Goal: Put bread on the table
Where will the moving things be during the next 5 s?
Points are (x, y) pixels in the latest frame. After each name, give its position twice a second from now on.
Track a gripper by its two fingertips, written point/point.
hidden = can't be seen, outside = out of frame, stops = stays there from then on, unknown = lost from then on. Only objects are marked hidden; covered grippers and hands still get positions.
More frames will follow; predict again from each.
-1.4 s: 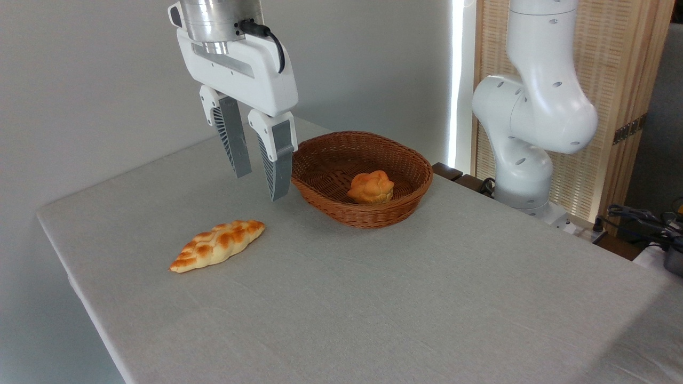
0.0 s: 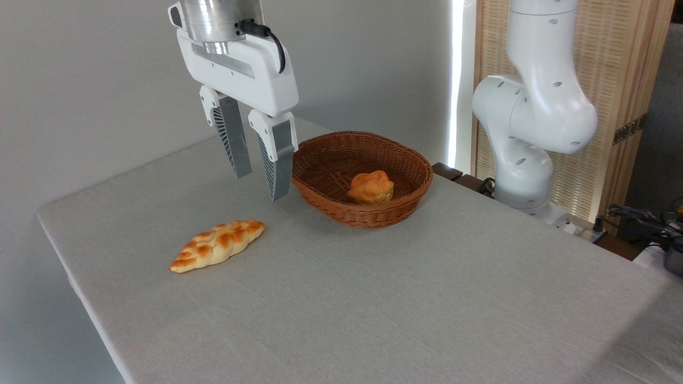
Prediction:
round orange bread roll: (370, 188) (370, 188) (370, 188) (370, 188) (370, 188) (370, 188) (371, 188) (371, 189) (372, 187) (363, 173) (337, 178)
gripper: (244, 175)/(279, 197) (244, 175)/(279, 197) (244, 175)/(279, 197) (259, 168)/(292, 191) (318, 150)/(349, 171) (349, 160)/(373, 181) (360, 172)/(379, 191) (364, 178)/(378, 193) (367, 179)/(378, 192) (356, 164)/(368, 177) (331, 167)/(342, 179)

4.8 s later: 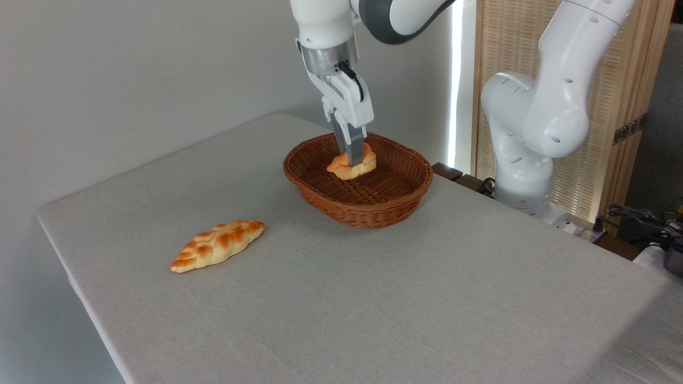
round orange bread roll: (352, 162) (315, 201) (277, 239) (266, 266) stops
gripper: (346, 153)/(356, 164) (310, 190)/(320, 202) (274, 227)/(284, 240) (257, 242)/(274, 261) (253, 236)/(277, 263) (254, 191)/(281, 218) (252, 173)/(281, 199) (249, 164)/(281, 190) (248, 167)/(279, 193) (249, 176)/(281, 202) (247, 179)/(281, 204)

